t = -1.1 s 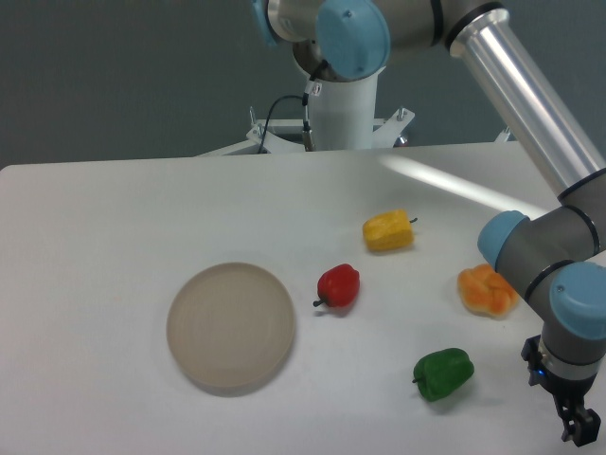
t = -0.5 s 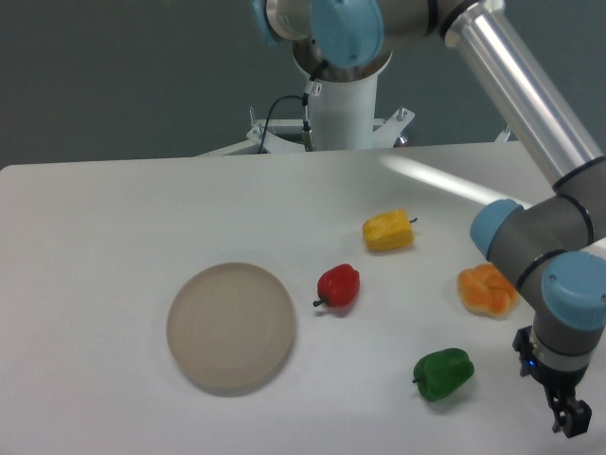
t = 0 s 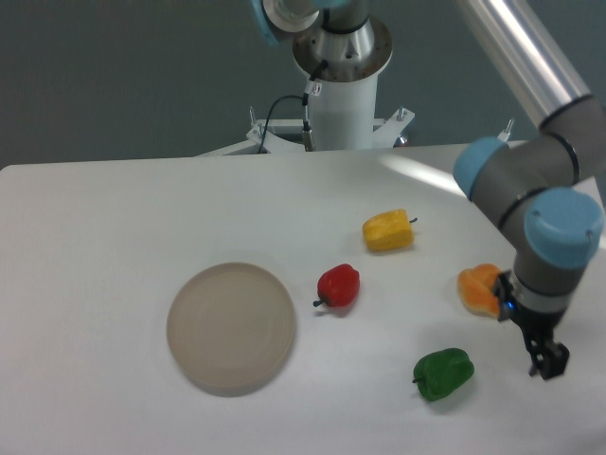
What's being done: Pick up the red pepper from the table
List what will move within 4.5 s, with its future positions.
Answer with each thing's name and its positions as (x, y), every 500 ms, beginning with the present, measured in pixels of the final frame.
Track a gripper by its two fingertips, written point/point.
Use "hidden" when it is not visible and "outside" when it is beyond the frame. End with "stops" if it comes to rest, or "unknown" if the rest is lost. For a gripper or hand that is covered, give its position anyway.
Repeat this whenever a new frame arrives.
red pepper: (338, 286) (338, 286) (338, 286) (338, 286) (338, 286) (338, 286) (337, 286) (358, 288) (410, 298) (445, 307)
gripper: (536, 373)/(505, 322) (449, 288)/(425, 243) (371, 284)/(333, 251) (374, 287)/(333, 258) (368, 290)/(327, 263) (363, 295)/(324, 268) (353, 294)/(327, 275) (362, 294)/(344, 281) (427, 301)/(411, 285) unknown

